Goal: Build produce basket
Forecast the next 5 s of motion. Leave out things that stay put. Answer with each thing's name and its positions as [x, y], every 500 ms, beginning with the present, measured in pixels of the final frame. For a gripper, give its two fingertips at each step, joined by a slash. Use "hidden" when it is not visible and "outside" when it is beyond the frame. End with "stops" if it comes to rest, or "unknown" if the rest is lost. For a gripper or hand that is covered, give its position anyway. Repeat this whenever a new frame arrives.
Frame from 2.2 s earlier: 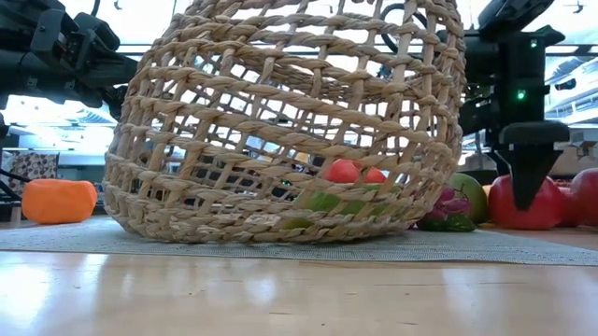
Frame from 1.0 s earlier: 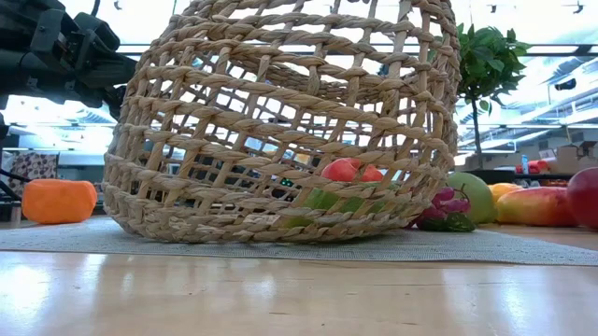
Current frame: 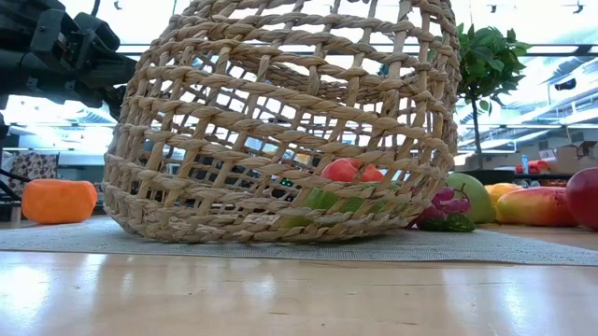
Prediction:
red pomegranate: hidden hidden hidden hidden hidden hidden [341, 0] [335, 0] [328, 0] [315, 33] [301, 74]
robot's right gripper: outside outside outside outside outside outside outside outside outside outside/[300, 6] [300, 78]/[282, 72]

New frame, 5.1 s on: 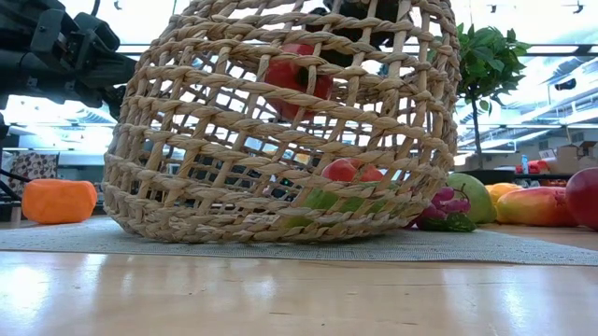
red pomegranate: [298, 82] [176, 175] [203, 176] [232, 175] [217, 177] [235, 177] stops
green mango: [464, 199] [464, 199] [464, 199] [464, 199] [464, 199] [464, 199] [464, 199] [463, 198] [462, 197] [453, 178] [432, 129]
robot's right gripper: [298, 76]/[282, 75] [300, 74]/[283, 78] outside outside/[403, 12] [427, 4]/[417, 32] [457, 95]/[459, 106] [449, 162]/[469, 169] [441, 188]/[461, 190] [442, 204]/[460, 203] [425, 175]/[444, 179] [397, 121]/[415, 130]

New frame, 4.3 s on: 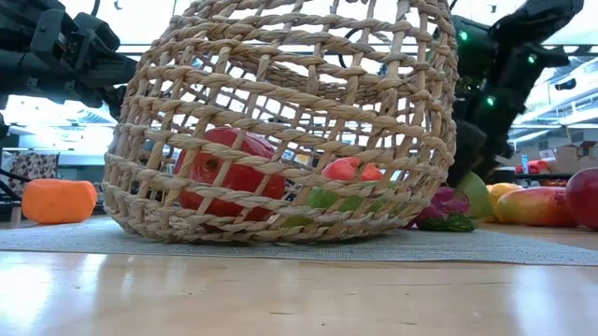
green mango: [462, 197] [440, 148] [419, 100] [398, 51] hidden hidden hidden hidden hidden hidden [323, 2]
robot's right gripper: [438, 194]/[456, 195] [408, 142]/[426, 150] [390, 97]/[406, 108] [381, 45]/[396, 57] outside outside outside outside outside outside outside

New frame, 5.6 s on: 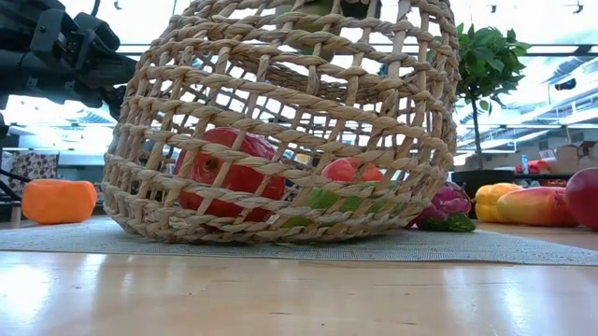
red pomegranate: [231, 177] [231, 177] [231, 177] [231, 177] [208, 178] stops
green mango: [309, 25] [301, 20] [299, 27] [313, 71] [296, 158] [302, 177] stops
robot's right gripper: [297, 2]/[309, 27] outside/[307, 29] outside/[298, 48] [302, 42]/[309, 85] [307, 17]/[317, 67] outside/[362, 9] [410, 13]/[410, 46] [427, 62]/[435, 85] [416, 105]/[439, 118] [424, 148]/[449, 156] [421, 186]/[448, 188]

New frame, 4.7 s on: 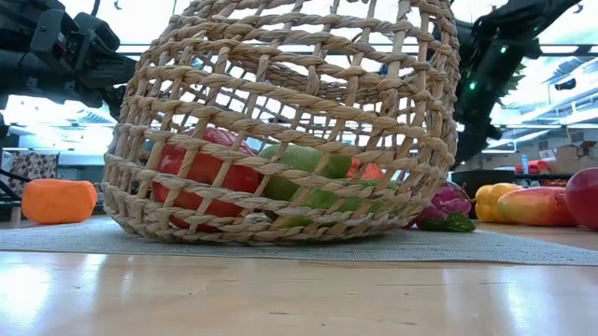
small reddish-yellow fruit: [448, 201] [448, 201] [448, 201] [448, 201] [448, 201] [448, 201] [430, 143] [408, 52] [400, 5] hidden hidden
robot's right gripper: [423, 163]/[449, 170] [420, 195]/[448, 195] [421, 185]/[440, 186] [415, 155]/[418, 159] [437, 197]/[434, 197] [439, 205]/[437, 204] [420, 151]/[425, 155] [391, 43]/[402, 61] outside outside outside

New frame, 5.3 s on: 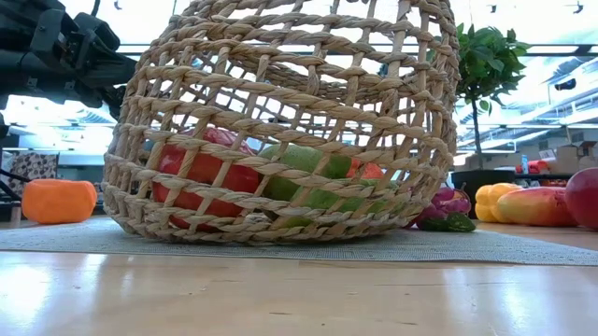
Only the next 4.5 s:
red pomegranate: [206, 178] [206, 178] [206, 178] [205, 178] [197, 178] stops
robot's right gripper: outside outside outside outside/[325, 19] [306, 18]/[321, 70] outside/[343, 38] [458, 55]/[459, 83] [539, 136]/[550, 142] [564, 165]/[571, 165] outside/[589, 185]

